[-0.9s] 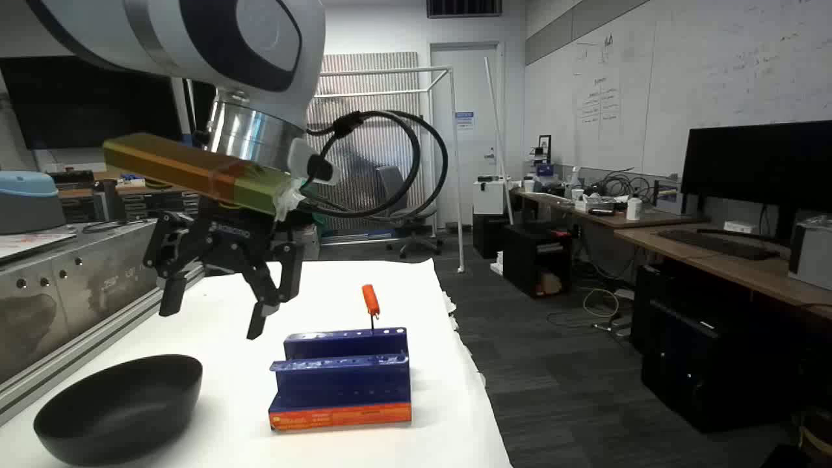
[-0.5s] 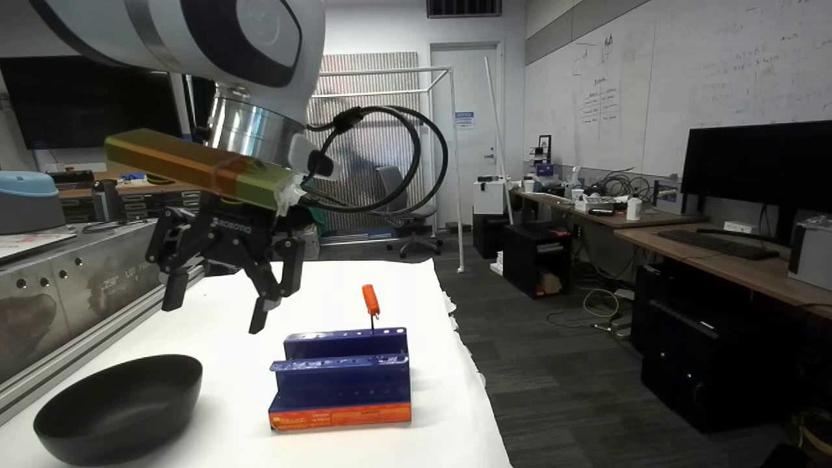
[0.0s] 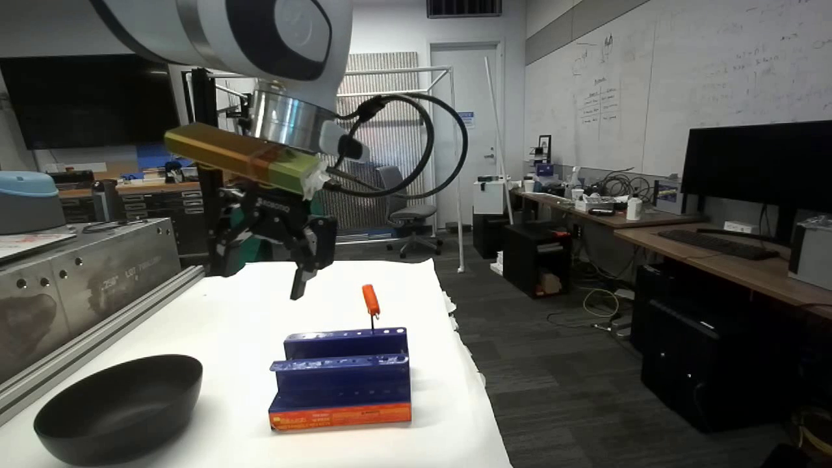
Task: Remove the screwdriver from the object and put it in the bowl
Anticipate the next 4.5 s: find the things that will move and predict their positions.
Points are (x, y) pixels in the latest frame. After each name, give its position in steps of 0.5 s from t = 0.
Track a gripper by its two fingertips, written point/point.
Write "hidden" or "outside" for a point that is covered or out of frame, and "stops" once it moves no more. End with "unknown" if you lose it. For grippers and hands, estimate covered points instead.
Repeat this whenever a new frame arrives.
orange-handled screwdriver: (372, 313) (372, 313) (372, 313) (357, 299) (313, 257) (268, 215) (225, 308) (170, 377) (160, 390) (154, 399)
blue and orange tool holder: (342, 380) (342, 380) (342, 380) (340, 379) (333, 376) (327, 373) stops
black bowl: (120, 408) (120, 408) (120, 408) (120, 408) (120, 408) (120, 408) (120, 408) (120, 408) (101, 412) (81, 417)
gripper: (293, 301)/(230, 280) (372, 269)/(315, 259) (398, 306)/(344, 298) (389, 316)/(363, 313) (368, 268)/(354, 266) (283, 207)/(270, 201) (242, 306)/(231, 297) (185, 379)/(174, 368) (150, 412)/(138, 399) (187, 400)/(150, 368)

